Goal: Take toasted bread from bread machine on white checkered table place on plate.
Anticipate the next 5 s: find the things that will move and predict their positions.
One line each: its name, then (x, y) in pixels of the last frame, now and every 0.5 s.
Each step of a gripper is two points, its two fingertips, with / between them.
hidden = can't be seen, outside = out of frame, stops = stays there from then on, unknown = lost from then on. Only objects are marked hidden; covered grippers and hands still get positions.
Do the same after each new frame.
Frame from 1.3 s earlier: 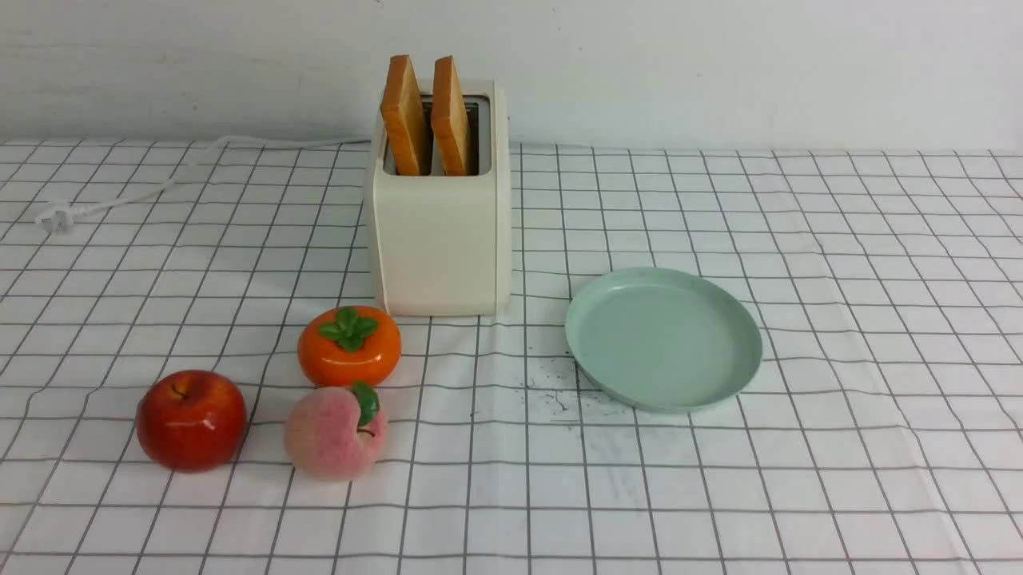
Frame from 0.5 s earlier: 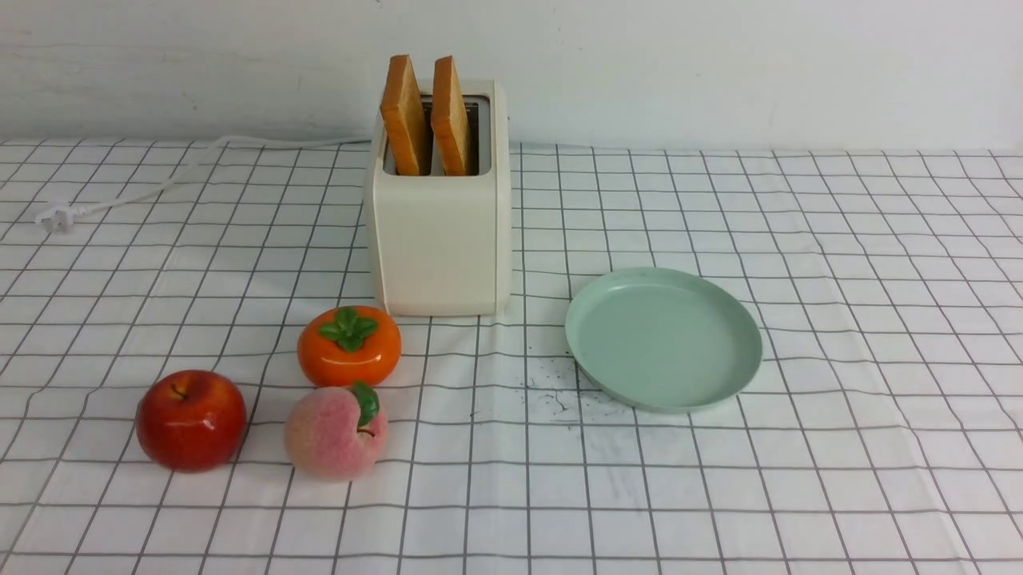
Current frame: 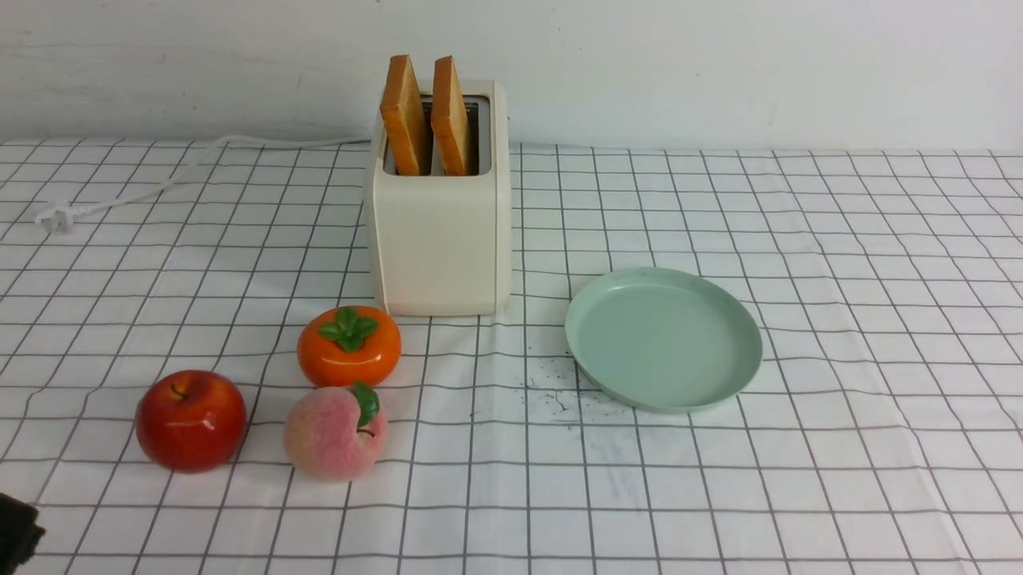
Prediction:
toasted bread slice: (406, 121) (406, 121) (406, 121) (406, 121) (407, 121) (390, 62) (434, 30) (681, 167) (691, 296) (686, 348) (695, 372)
robot's left gripper: (7, 537)/(16, 519) outside (209, 139)/(209, 139) (355, 71)/(375, 70) (389, 83)/(428, 81) (421, 59)/(425, 59) outside (733, 152)/(738, 156) (737, 261)/(741, 265) (702, 310)/(743, 362) (721, 234)/(740, 252)

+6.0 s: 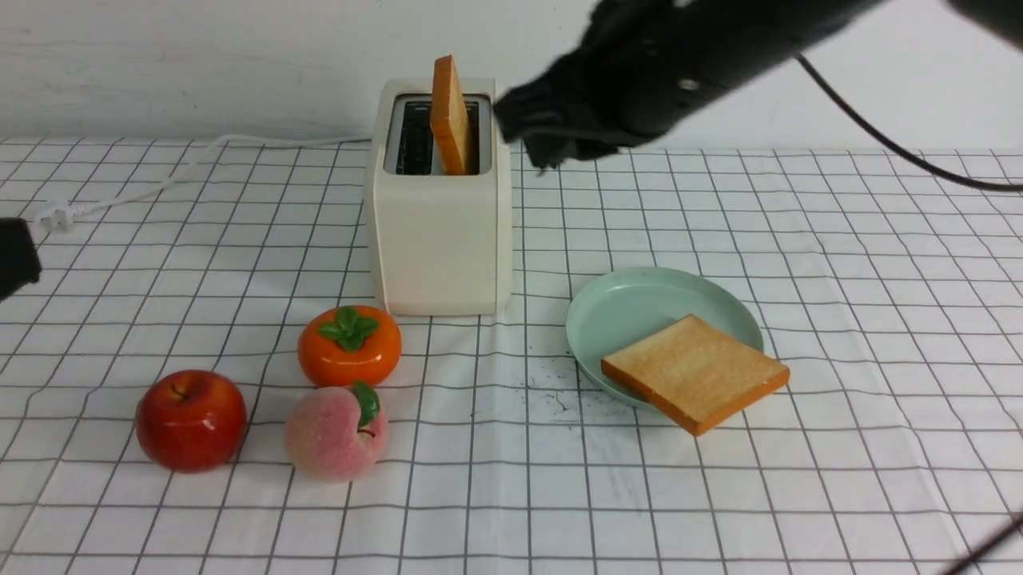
toasted bread slice: (451, 121) (451, 121) (456, 119) (446, 69) (732, 77) (644, 323) (660, 330) (670, 334) stops
robot's left gripper: (22, 241)/(22, 241) (3, 223)/(3, 223) (8, 228)/(8, 228) (7, 229)/(7, 229) (0, 261)/(0, 261) (10, 281)/(10, 281) (8, 302)/(8, 302) (7, 311)/(7, 311) outside (74, 562)/(74, 562) outside
robot's right gripper: (522, 143)/(535, 140) (412, 102)/(477, 91) (451, 118)/(476, 114) (439, 20)/(455, 17) (721, 36)/(741, 30) (655, 275)/(666, 279) (670, 272)/(686, 281) (797, 181)/(845, 191) outside outside outside

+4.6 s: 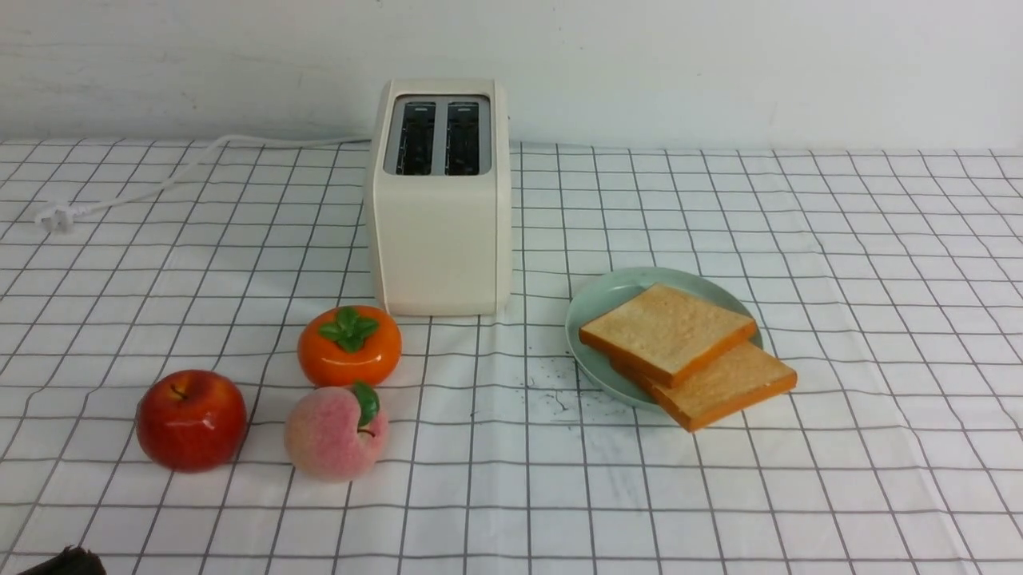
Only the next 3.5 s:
robot's left gripper: (84, 573)/(84, 573) outside outside outside (56, 559)/(56, 559) outside outside outside

